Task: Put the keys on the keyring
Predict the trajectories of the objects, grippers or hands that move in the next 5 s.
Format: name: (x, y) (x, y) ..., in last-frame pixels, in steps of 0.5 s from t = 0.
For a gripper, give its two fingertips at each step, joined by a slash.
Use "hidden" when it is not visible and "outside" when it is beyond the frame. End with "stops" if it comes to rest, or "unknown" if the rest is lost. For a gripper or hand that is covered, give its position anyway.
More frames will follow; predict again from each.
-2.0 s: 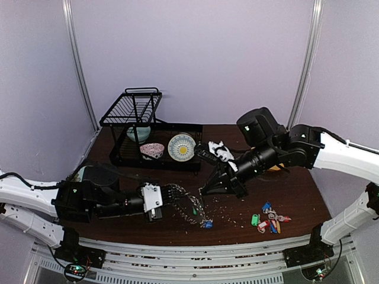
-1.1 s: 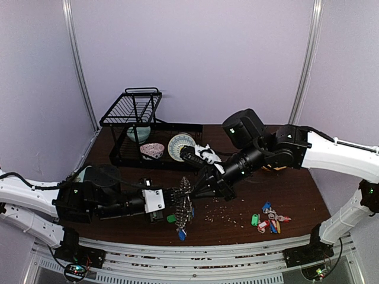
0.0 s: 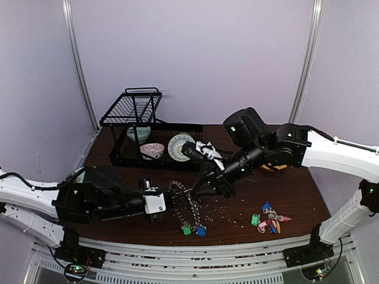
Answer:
silver key with black tag: (194, 199) (194, 198) (192, 201) (192, 202) (191, 205) (192, 205) (191, 207) (191, 207) (191, 207) (191, 205) (195, 206)
left gripper: (183, 196)/(183, 199) (185, 198)/(185, 201) (186, 201)/(186, 203) (186, 205)/(186, 208) (185, 204)/(185, 207) (185, 204)/(185, 207) (184, 204)/(184, 207) (184, 203)/(184, 206) (182, 203)/(182, 206) stops
right gripper: (190, 191)/(191, 194) (191, 190)/(192, 193) (190, 193)/(191, 196) (191, 193)/(192, 196) (190, 196)/(191, 199) (191, 197)/(192, 199) (190, 199)/(191, 202) (189, 198)/(190, 201) (188, 198)/(189, 201) (189, 197)/(190, 200) (195, 198)/(196, 201)

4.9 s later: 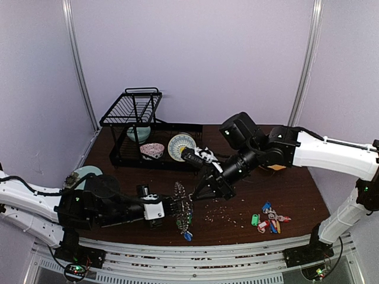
silver key with black tag: (191, 204) (204, 215) (211, 232) stops
left gripper: (182, 202)/(182, 205) (180, 197)/(180, 200) (179, 196)/(179, 199) (177, 195)/(177, 198) (177, 195)/(177, 198) (176, 195)/(176, 198) (178, 189)/(179, 195) (177, 181)/(180, 192) (183, 187)/(184, 194) (183, 187)/(184, 192) (183, 187)/(183, 190)
right gripper: (191, 196)/(192, 199) (204, 208)/(205, 211) (212, 227)/(214, 228) (203, 192)/(202, 203) (193, 184)/(193, 196) (183, 189)/(184, 195) (183, 189)/(184, 193) (185, 188)/(186, 191) (187, 189)/(187, 192) (187, 189)/(188, 192) (192, 182)/(192, 187)

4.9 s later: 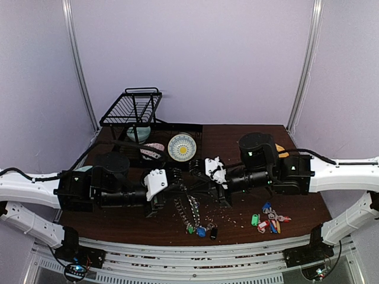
large metal keyring with green and blue tags: (188, 208) (185, 207) (179, 204) (173, 200) (168, 200) (170, 203) (177, 205) (187, 200) (189, 188) (193, 201) (192, 189)
silver key with black tag: (211, 231) (211, 231) (211, 231) (211, 231) (211, 231) (212, 222) (210, 207) (198, 196) (196, 183) (195, 179) (195, 183)
left gripper: (184, 188)/(184, 191) (181, 186)/(181, 189) (175, 182)/(175, 185) (168, 182)/(169, 185) (164, 184)/(165, 187) (166, 185)/(167, 188) (174, 185)/(174, 188) (185, 181)/(185, 184) (191, 174)/(191, 177) (192, 178)/(192, 181) (191, 177)/(191, 180)
right gripper: (188, 189)/(188, 192) (204, 167)/(201, 175) (216, 185)/(217, 193) (215, 215)/(220, 220) (212, 224)/(215, 227) (212, 217)/(214, 219) (209, 201)/(211, 204) (199, 185)/(199, 187) (196, 171)/(196, 174) (195, 168)/(195, 171) (195, 172)/(196, 175)

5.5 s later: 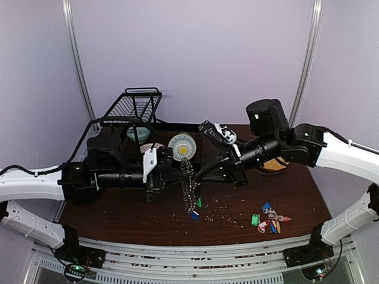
large metal keyring with green and blue tags: (189, 186) (191, 200) (189, 196) (189, 197) (187, 200) (186, 196) (185, 195) (183, 193) (184, 192) (186, 194) (184, 197)
silver key with black tag: (196, 185) (194, 181) (193, 181) (192, 182) (192, 182) (192, 184) (192, 186) (201, 202) (214, 222) (221, 231) (221, 231)
left gripper: (189, 176)/(189, 179) (188, 177)/(188, 180) (186, 178)/(186, 181) (186, 179)/(186, 182) (185, 179)/(185, 182) (183, 180)/(183, 183) (182, 178)/(182, 181) (181, 174)/(181, 177) (181, 174)/(181, 177) (181, 175)/(181, 178) (181, 177)/(181, 180)
right gripper: (195, 176)/(196, 179) (192, 171)/(192, 174) (192, 170)/(192, 173) (190, 172)/(191, 175) (189, 172)/(190, 175) (190, 174)/(190, 177) (191, 175)/(192, 178) (200, 194)/(201, 196) (211, 215)/(213, 217) (209, 200)/(209, 206) (192, 171)/(191, 180)

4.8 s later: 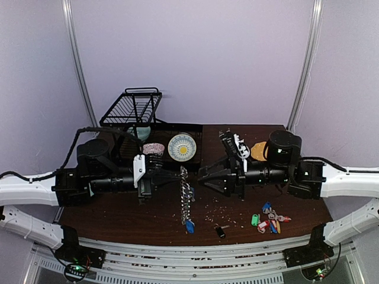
right gripper: (199, 170)/(198, 181) (182, 172)/(183, 179) (180, 176)/(181, 179) (181, 176)/(182, 179) (182, 177)/(183, 180) (183, 178)/(184, 181) (184, 177)/(184, 181) (191, 184)/(193, 192) (210, 212)/(215, 218) (214, 222)/(221, 227) (215, 225)/(218, 227)

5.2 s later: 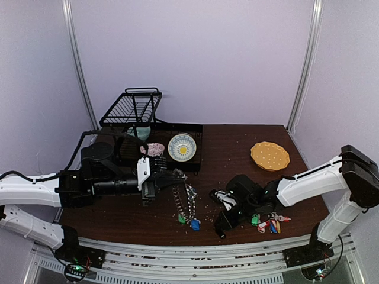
large metal keyring with green and blue tags: (184, 196) (186, 197) (184, 198) (184, 198) (185, 198) (184, 199) (183, 199) (181, 203) (179, 207) stops
silver key with black tag: (221, 231) (207, 213) (202, 187) (192, 188) (188, 188) (187, 187) (187, 189) (187, 192) (186, 198) (185, 200) (182, 200)
left gripper: (184, 178)/(184, 181) (184, 178)/(184, 181) (184, 179)/(184, 182) (184, 180)/(184, 183) (184, 180)/(184, 183) (183, 181)/(183, 184) (182, 182)/(182, 185) (180, 186)/(180, 189) (177, 192)/(177, 195) (174, 194)/(174, 197) (174, 195)/(174, 198)
right gripper: (215, 225)/(217, 227) (209, 208)/(210, 210) (200, 177)/(201, 180) (190, 179)/(191, 182) (187, 179)/(188, 182) (185, 177)/(186, 180) (185, 179)/(186, 182) (185, 182)/(186, 185) (184, 188)/(185, 191) (183, 190)/(184, 193) (180, 189)/(181, 192)

